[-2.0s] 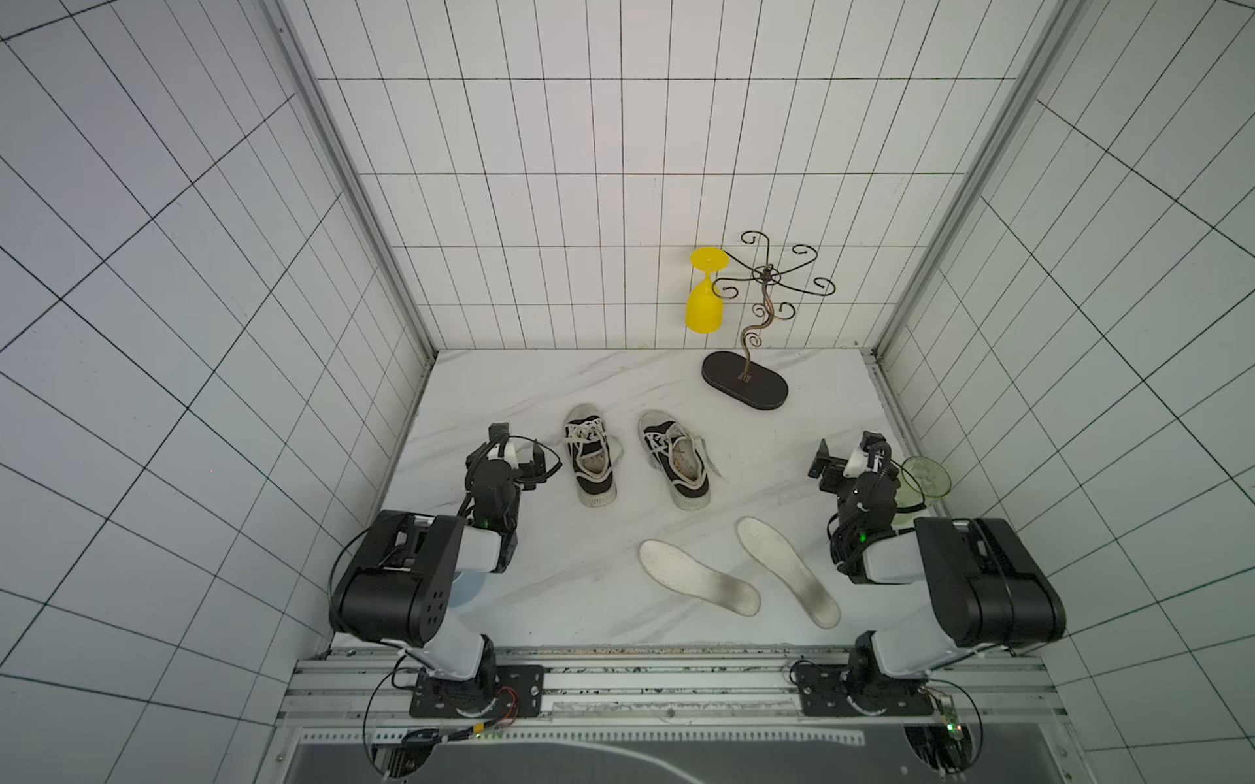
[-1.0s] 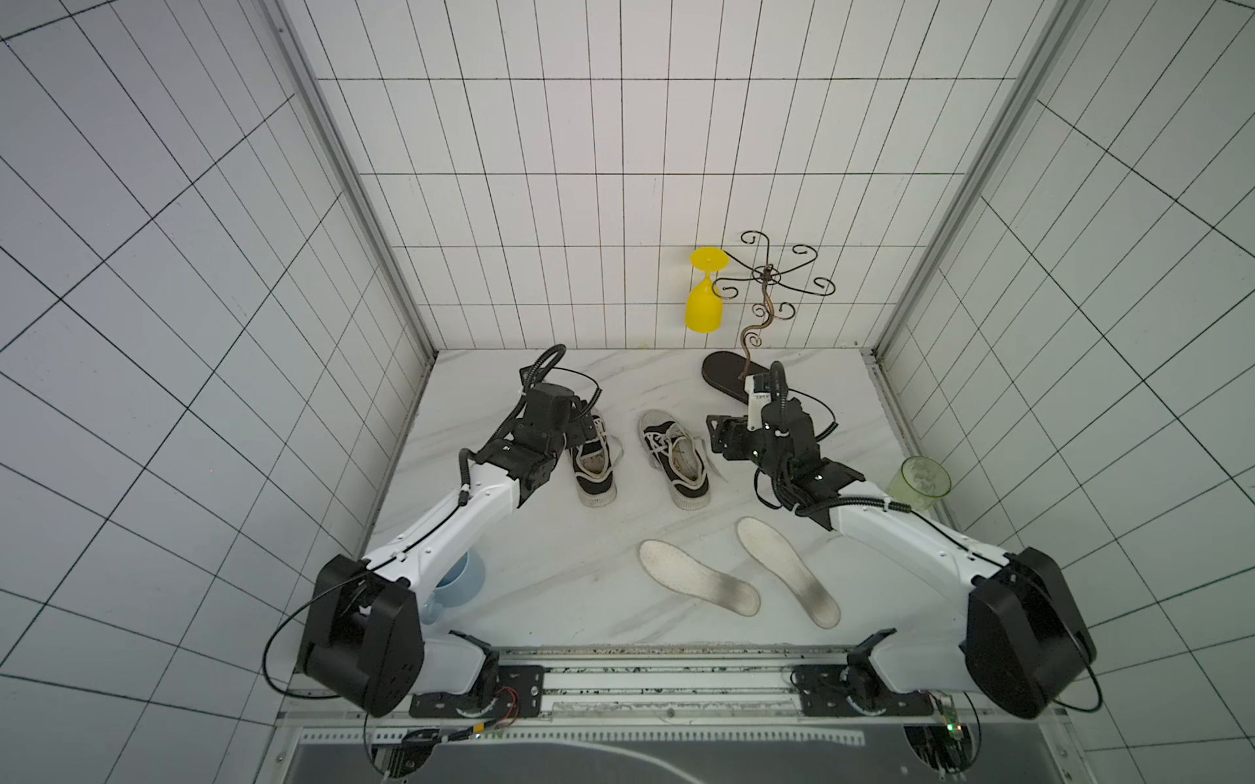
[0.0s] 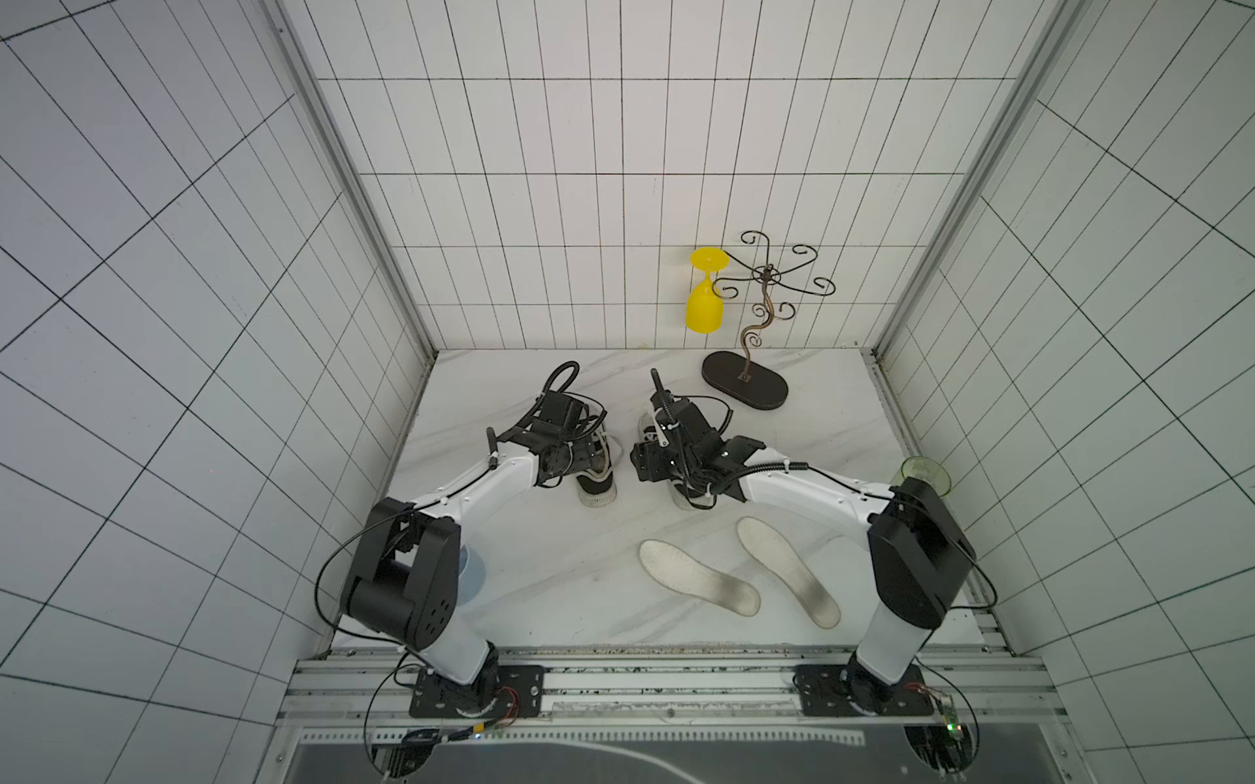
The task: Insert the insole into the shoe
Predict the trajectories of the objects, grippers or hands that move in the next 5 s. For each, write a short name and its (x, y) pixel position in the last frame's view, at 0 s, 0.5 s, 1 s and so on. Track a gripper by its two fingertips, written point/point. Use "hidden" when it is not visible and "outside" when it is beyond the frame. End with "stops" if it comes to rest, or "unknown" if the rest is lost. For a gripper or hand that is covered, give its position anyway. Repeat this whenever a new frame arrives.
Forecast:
black sneaker with white laces: (590, 455) (592, 457) (598, 462) (607, 469) (615, 473) (618, 474) (618, 474) (618, 474) (620, 474) (617, 475) (607, 477)
left gripper: (584, 461)/(604, 457) (583, 464)/(600, 460) (585, 470)/(598, 468) (591, 476)/(598, 473) (594, 481)/(598, 475) (592, 486)/(596, 478) (607, 466)/(625, 460) (616, 483)/(639, 474) (615, 481)/(634, 476) (606, 465)/(618, 462) (587, 463)/(597, 459)

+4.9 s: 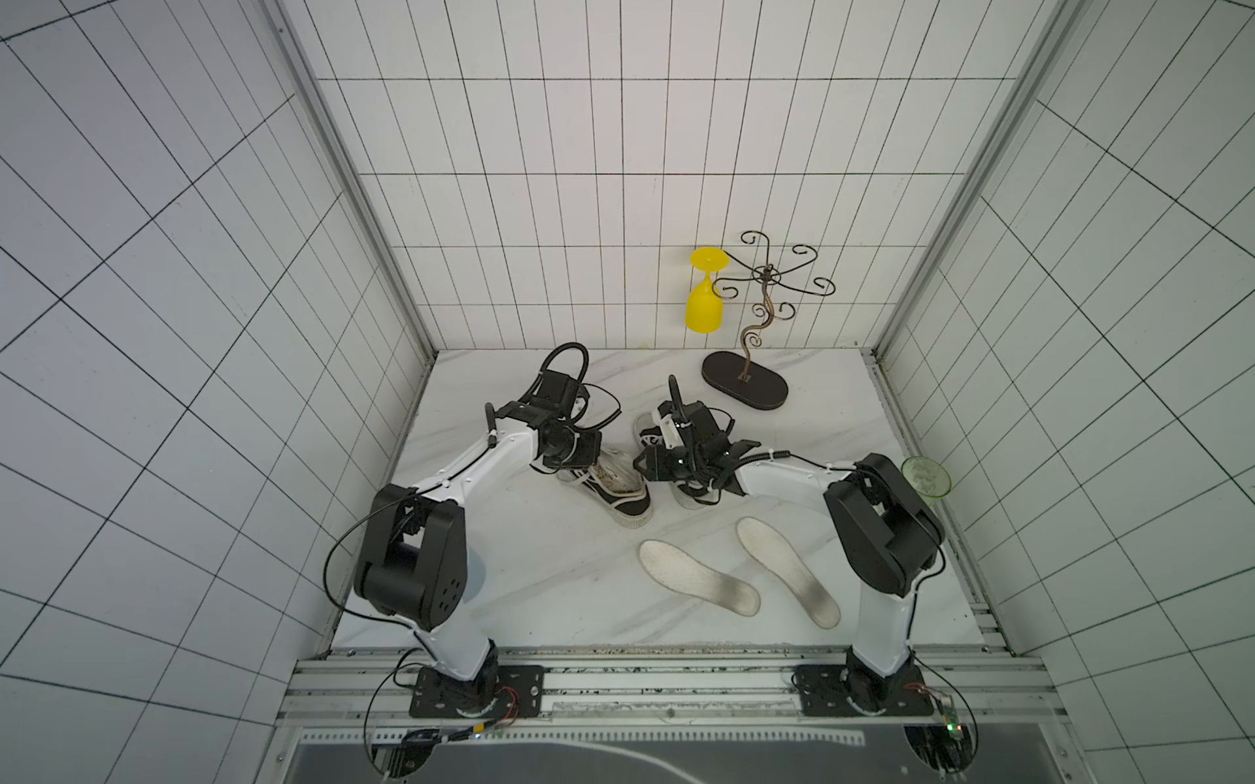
white insole: (698, 576) (698, 576) (698, 576) (698, 576) (698, 576) (698, 576) (698, 576) (699, 577) (699, 571) (697, 553) (695, 535)
left gripper: (588, 463)/(598, 459) (584, 463)/(594, 459) (575, 471)/(582, 466) (566, 475)/(572, 469) (564, 460)/(571, 452) (612, 530)/(623, 515) (645, 568)/(654, 550) (652, 566)/(660, 554) (655, 555)/(662, 547) (654, 532)/(662, 524) (653, 508)/(661, 501)
right gripper: (635, 468)/(635, 461) (625, 486)/(625, 476) (635, 487)/(634, 477) (644, 485)/(642, 475) (648, 473)/(644, 458) (691, 508)/(688, 492) (718, 548)/(714, 532) (717, 568)/(712, 555) (711, 574)/(706, 564) (705, 567)/(701, 558) (699, 560)/(695, 552)

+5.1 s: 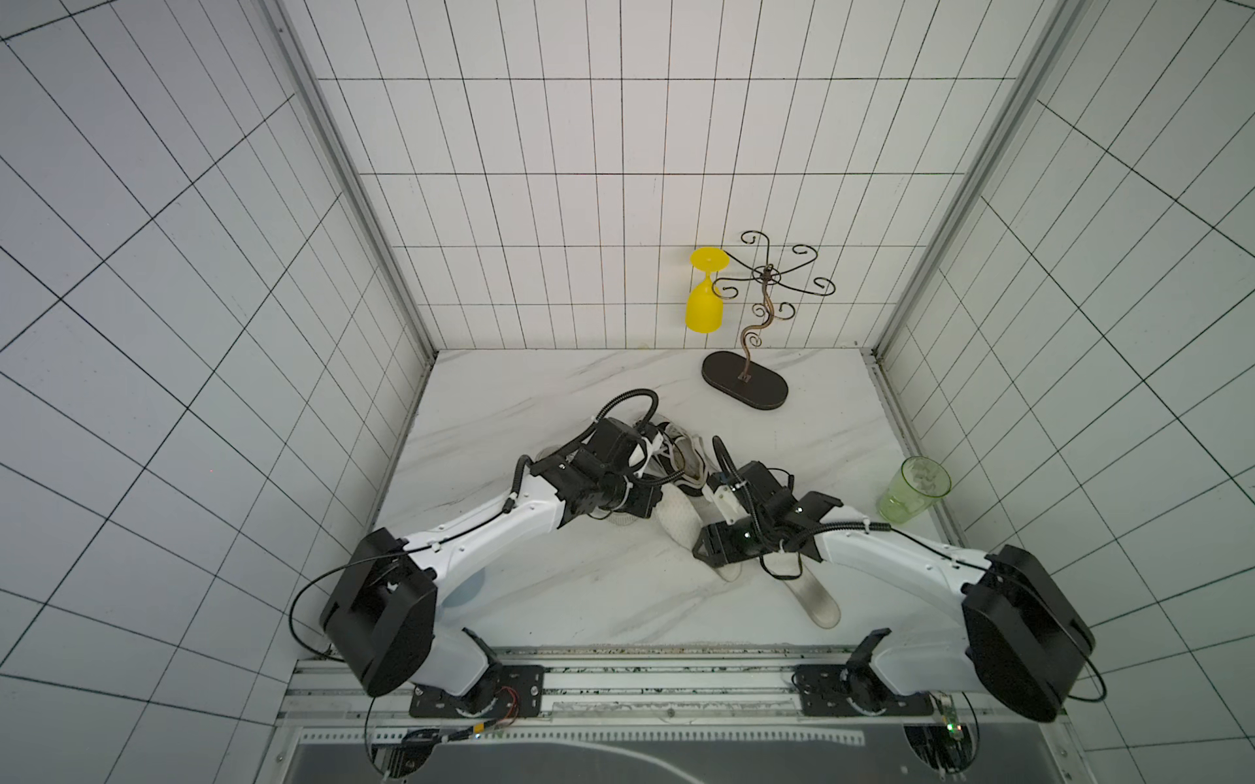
white insole: (694, 531) (688, 527) (677, 529) (678, 525) (675, 527) (673, 527) (673, 520) (672, 514) (668, 515) stops
left gripper: (653, 504)/(661, 496) (655, 490)/(663, 484) (645, 486)/(653, 480) (653, 486)/(661, 478) (649, 504)/(657, 496) (649, 502)/(657, 494) (643, 498)/(650, 491) (636, 496)/(644, 488) (631, 498)/(640, 490) stops
right gripper: (698, 559)/(694, 551) (692, 521)/(688, 514) (680, 519)/(678, 512) (677, 515)/(675, 510) (673, 517)/(671, 510) (671, 517)/(669, 510) (660, 522)/(657, 514) (650, 527)/(646, 519) stops

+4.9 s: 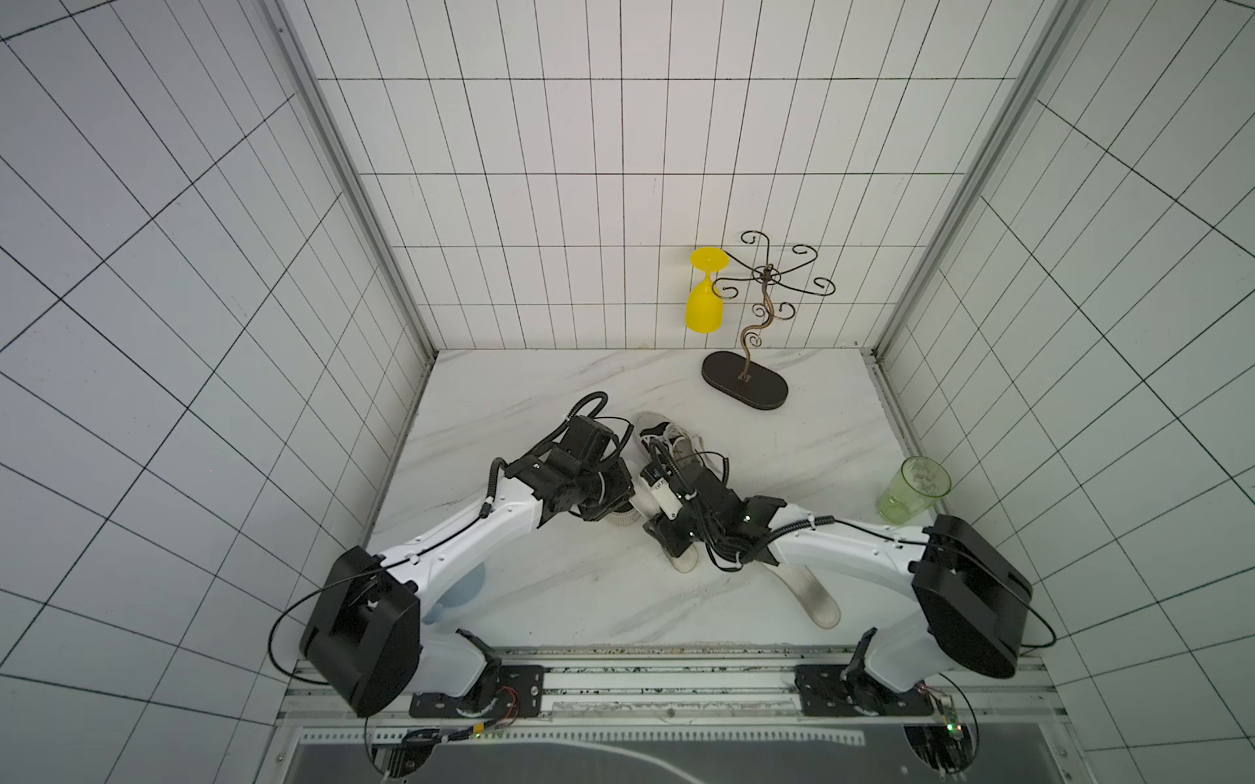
black sneaker with white laces: (588, 480) (588, 480) (588, 480) (589, 480) (590, 482) (602, 490) (624, 506) (631, 512) stops
white insole: (659, 515) (659, 512) (659, 504) (670, 498) (669, 508) (673, 514) (677, 526) (676, 542) (681, 540) (676, 525) (665, 515)
left gripper: (625, 500)/(633, 492) (614, 502)/(632, 480) (578, 476)/(598, 466) (580, 481)/(598, 472) (585, 476)/(599, 470) (595, 478)/(606, 473) (610, 489)/(620, 483) (617, 495)/(627, 489) stops
right gripper: (649, 531)/(645, 523) (651, 525)/(647, 518) (653, 515)/(649, 510) (661, 511)/(657, 504) (661, 520)/(657, 512) (665, 527)/(661, 519) (669, 539)/(665, 532) (668, 556)/(664, 548) (675, 552)/(669, 546) (666, 537)/(662, 529) (655, 525)/(650, 518)

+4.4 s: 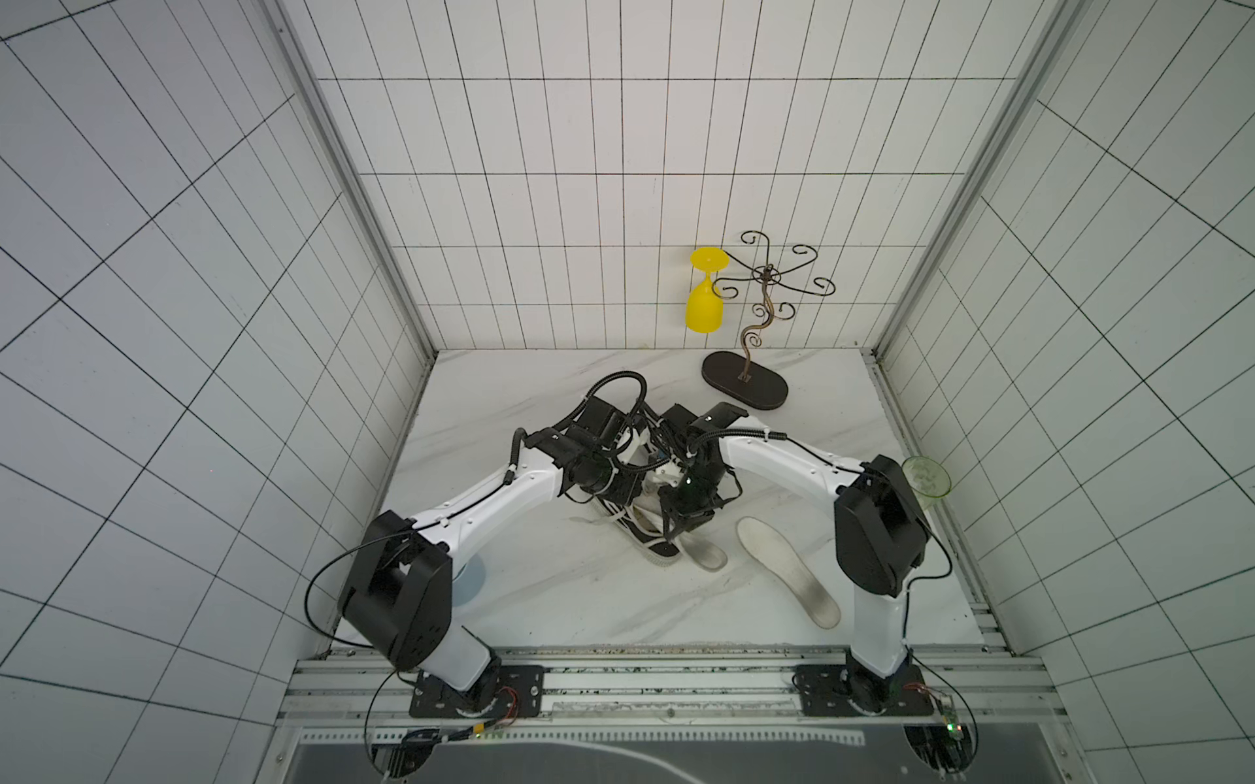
white insole: (678, 527) (667, 517) (656, 508) (646, 500) (641, 500) (637, 499) (635, 498) (637, 499) (641, 498) stops
left gripper: (624, 502)/(633, 496) (619, 498)/(629, 492) (615, 495)/(625, 489) (611, 492)/(620, 486) (604, 490)/(614, 485) (602, 489)/(612, 484) (602, 488)/(612, 484) (606, 491)/(616, 486) (611, 493)/(621, 487) stops
right gripper: (669, 539)/(665, 531) (657, 527)/(653, 520) (646, 515)/(641, 509) (640, 504)/(634, 497) (655, 494)/(649, 485) (669, 505)/(664, 497) (669, 513)/(664, 506) (668, 511)/(662, 505) (665, 495)/(659, 489) (669, 499)/(663, 493) (683, 513)/(677, 505)

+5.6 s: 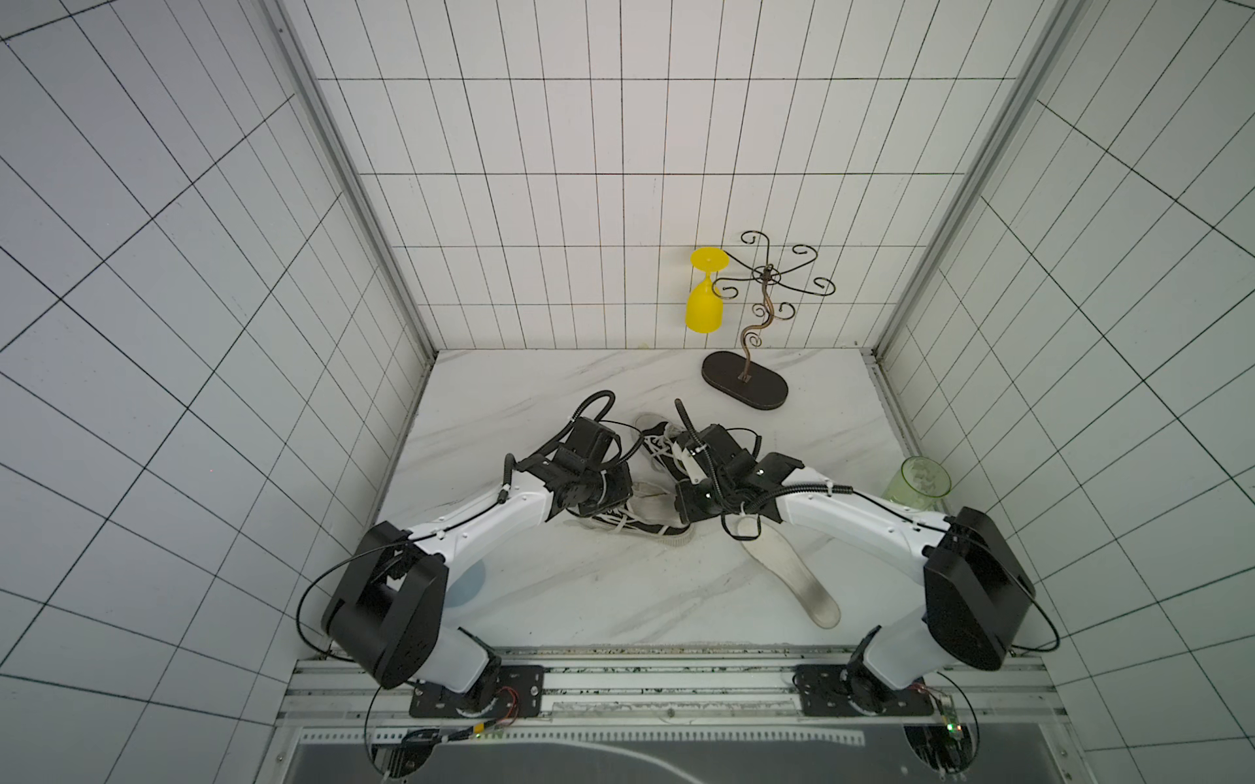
right gripper: (684, 523)/(678, 515) (677, 523)/(671, 515) (682, 515)/(677, 508) (678, 519)/(673, 512) (673, 521)/(667, 512) (663, 518)/(657, 506) (651, 509)/(643, 494) (650, 510)/(641, 495) (658, 518)/(648, 503) (664, 507)/(655, 494) (662, 486)/(654, 475)

